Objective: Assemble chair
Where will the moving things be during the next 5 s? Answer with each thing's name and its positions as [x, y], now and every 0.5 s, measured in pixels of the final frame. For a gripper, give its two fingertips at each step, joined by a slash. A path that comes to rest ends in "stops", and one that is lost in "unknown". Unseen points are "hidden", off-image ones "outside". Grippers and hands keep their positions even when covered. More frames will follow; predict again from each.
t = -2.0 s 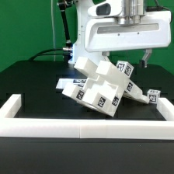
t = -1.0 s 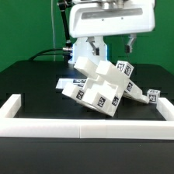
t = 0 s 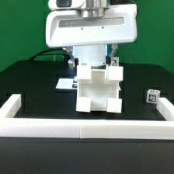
white chair assembly: [99, 86] [102, 90] [111, 90] [118, 90] [115, 88] [114, 87] [116, 88] [118, 89] [120, 91] stops
gripper: [78, 66]/[106, 64] [82, 74]/[110, 73] [93, 77]/[121, 75] [101, 78]/[129, 76] [99, 64]/[127, 62] [104, 63]/[131, 61] [105, 70]/[132, 68] [109, 72]/[136, 71] [115, 79]/[144, 77] [118, 76]/[147, 75] [115, 53]/[144, 51]

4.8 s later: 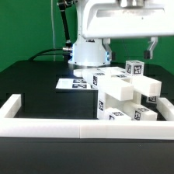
gripper: [115, 60]/[144, 58] [118, 53]/[146, 52] [121, 59]/[149, 56] [126, 64]/[154, 62] [138, 65]/[165, 63] [141, 70]/[167, 69] [146, 75]/[171, 74] [145, 79]/[170, 78] [145, 82]/[170, 81] [148, 81]/[172, 82] [147, 87]/[169, 90]

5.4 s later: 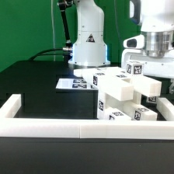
white cube nut with tags: [153, 97] [153, 97] [151, 96] [152, 96] [153, 85] [149, 74] [145, 62] [136, 53] [125, 48] [118, 44] [111, 46]
gripper: [145, 90]/[167, 93] [139, 95]/[162, 98] [147, 96]/[157, 97] [148, 95]/[158, 97] [150, 86]/[160, 87] [154, 76]/[164, 76] [142, 61]/[153, 61] [136, 57]/[148, 56] [118, 47]/[130, 46] [109, 45]/[121, 44] [102, 46]/[114, 45]

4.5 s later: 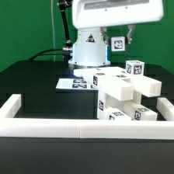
white cube nut with tags: [118, 44] [111, 46] [106, 48] [106, 51] [106, 58] [107, 60] [108, 64] stops
gripper: [109, 45]/[121, 44] [102, 46]/[114, 45] [99, 49]/[112, 48] [97, 53]/[110, 52] [97, 59]/[111, 58] [100, 63]/[113, 62] [101, 65]/[114, 64] stops

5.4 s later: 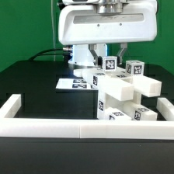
white chair assembly: [121, 91] [121, 91] [121, 91] [121, 91] [121, 91] [121, 91] [121, 91] [120, 91] [123, 91] [125, 91] [125, 91]
white cube nut with tags: [110, 64] [108, 62] [108, 64] [109, 66] [109, 67] [109, 67] [108, 67] [107, 68] [111, 68] [113, 68] [115, 68]
gripper: [101, 64]/[114, 64] [100, 63]/[113, 62] [100, 65]/[113, 64] [101, 69]/[113, 68] [101, 69]/[113, 68] [101, 69]/[113, 68] [101, 68]/[114, 68] [102, 68]/[115, 69] [107, 68]/[117, 70] [113, 68]/[120, 70] [108, 68]/[126, 71]

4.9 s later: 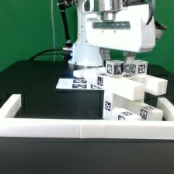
white cube nut with tags: [115, 68] [115, 68] [115, 68] [115, 68] [115, 68] [115, 68] [115, 68] [115, 69] [117, 69] [120, 69] [121, 70]
gripper: [109, 68]/[124, 71] [105, 68]/[130, 71] [102, 69]/[131, 70] [100, 70]/[129, 69] [99, 71]/[127, 69] [107, 70]/[119, 69] [107, 70]/[120, 70] [109, 70]/[122, 71] [114, 70]/[124, 71] [120, 70]/[125, 72] [119, 69]/[132, 73]

